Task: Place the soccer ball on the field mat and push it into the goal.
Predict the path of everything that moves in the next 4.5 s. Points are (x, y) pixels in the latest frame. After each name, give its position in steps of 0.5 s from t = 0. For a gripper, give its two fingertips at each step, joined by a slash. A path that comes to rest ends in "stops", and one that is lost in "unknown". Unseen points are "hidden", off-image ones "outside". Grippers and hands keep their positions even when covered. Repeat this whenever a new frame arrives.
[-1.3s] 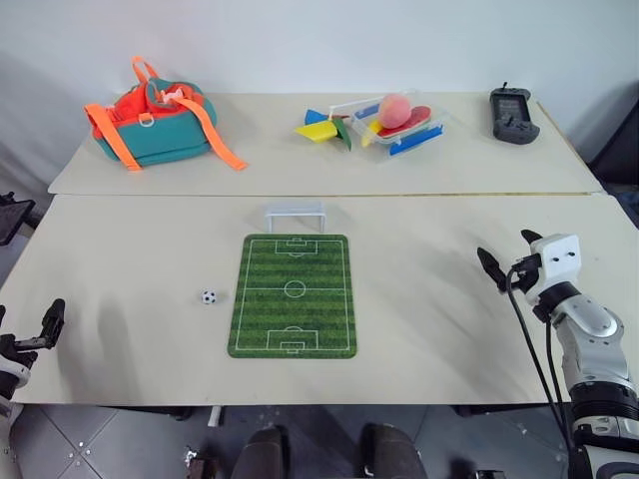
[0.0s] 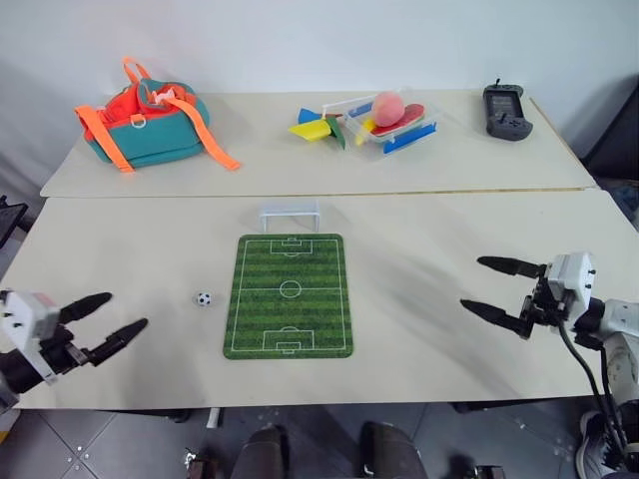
small black-and-white soccer ball: (204, 299) (207, 297) (208, 297) (249, 308) (300, 321) (294, 335) (294, 337) (292, 335) stops
left gripper: (111, 295)/(147, 320) (192, 280)/(212, 314) (214, 288)/(221, 306) (257, 300)/(261, 316) (308, 312)/(310, 331) (302, 327)/(305, 345) (301, 328)/(304, 346) (294, 336)/(296, 352) (287, 345)/(286, 359) (284, 361)/(284, 370)
right gripper: (477, 259)/(460, 301) (474, 292)/(468, 342) (481, 300)/(471, 350) (475, 306)/(469, 358) (466, 313)/(467, 368) (461, 313)/(463, 368) (460, 314)/(462, 368) (461, 308)/(462, 362) (461, 301)/(461, 355) (462, 298)/(462, 351)

